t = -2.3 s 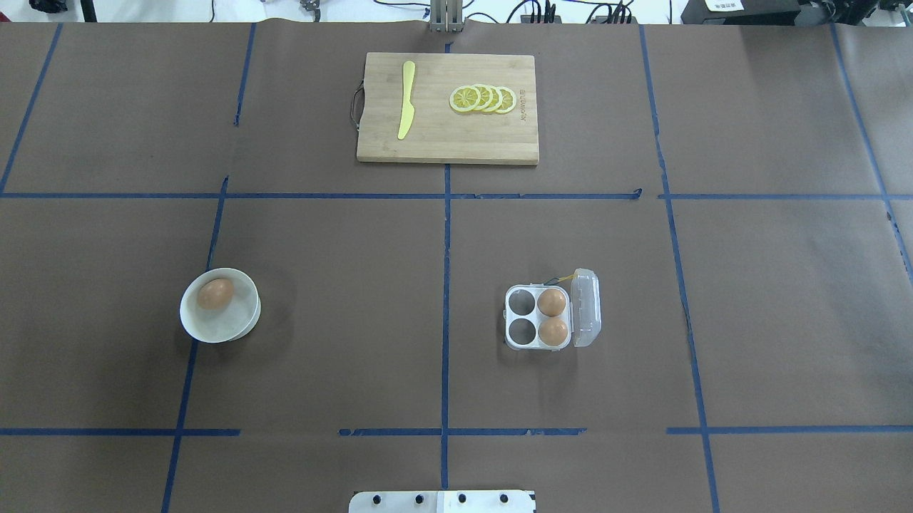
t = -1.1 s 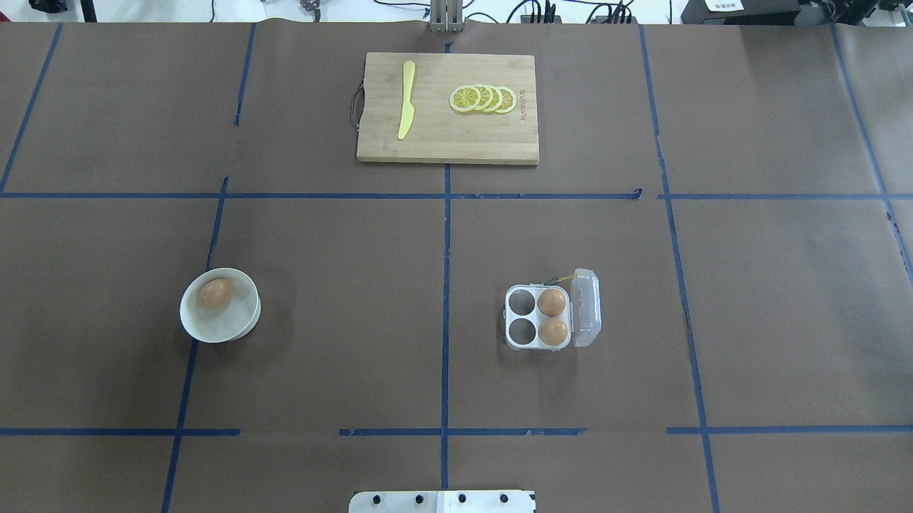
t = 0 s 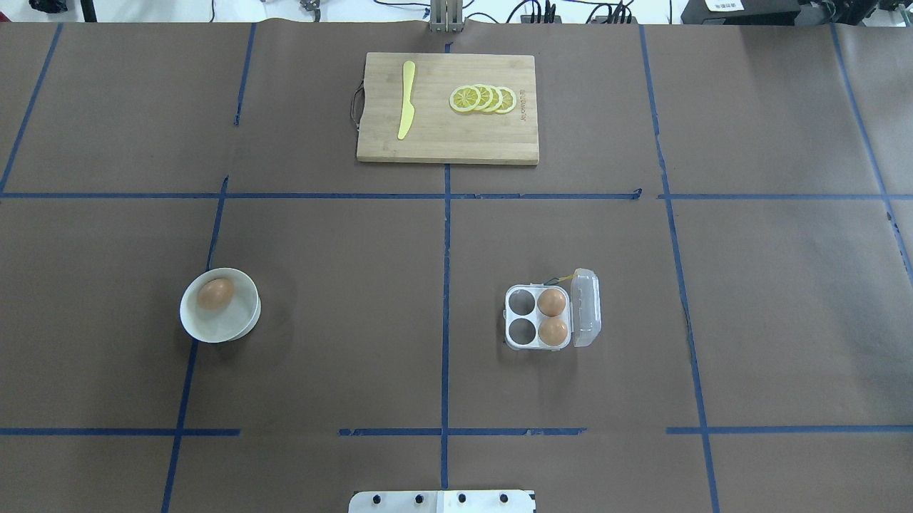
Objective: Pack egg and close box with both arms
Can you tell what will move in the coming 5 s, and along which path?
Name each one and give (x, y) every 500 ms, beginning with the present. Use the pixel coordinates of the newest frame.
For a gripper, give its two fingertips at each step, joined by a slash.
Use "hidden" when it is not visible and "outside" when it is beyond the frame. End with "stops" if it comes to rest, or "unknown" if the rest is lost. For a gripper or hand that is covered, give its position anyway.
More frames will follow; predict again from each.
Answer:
robot's left gripper: outside outside (56, 185)/(89, 229) (145, 242)/(183, 283) (180, 270)/(222, 308) (194, 268)/(235, 305) (198, 273)/(233, 306) (202, 282)/(233, 312) (208, 283)/(237, 311) stops

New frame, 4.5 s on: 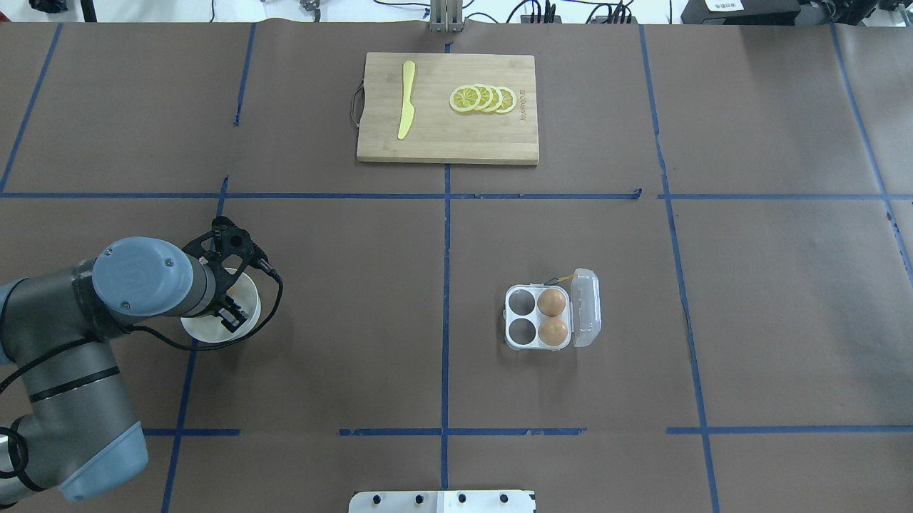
brown egg: hidden hidden hidden (222, 294) (224, 292) (235, 286) (288, 276) (397, 274) (446, 290) (488, 309) (523, 325)
robot's left gripper: (208, 284)/(236, 311) (208, 286)/(234, 311) (209, 287)/(234, 312) (211, 289)/(234, 311) (211, 290)/(230, 308) (212, 284)/(233, 304) (275, 277)/(296, 296) (380, 277)/(404, 292) (479, 296)/(504, 307) (512, 311)/(539, 321) (518, 312)/(545, 323)

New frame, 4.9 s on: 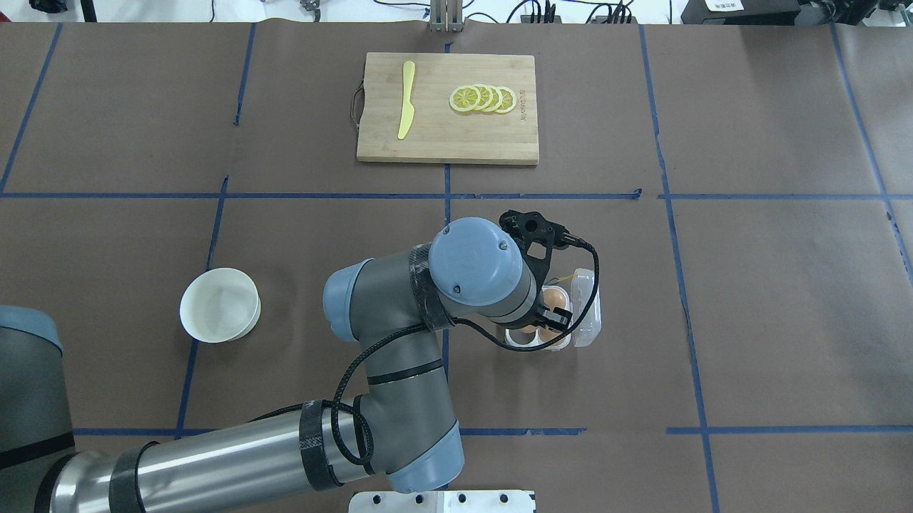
robot's left gripper: (518, 312)/(545, 322) (509, 310)/(551, 327) (504, 307)/(554, 327) (439, 262)/(487, 285) (283, 211)/(325, 236) (132, 188)/(170, 218) (44, 172)/(85, 199) (32, 168)/(73, 194) (15, 165)/(57, 191) outside outside
robot's right gripper: outside outside outside outside outside (879, 208)/outside (724, 255)/(774, 258) (582, 305)/(632, 313) (556, 270)/(610, 283) (726, 207)/(778, 211) (881, 179)/outside

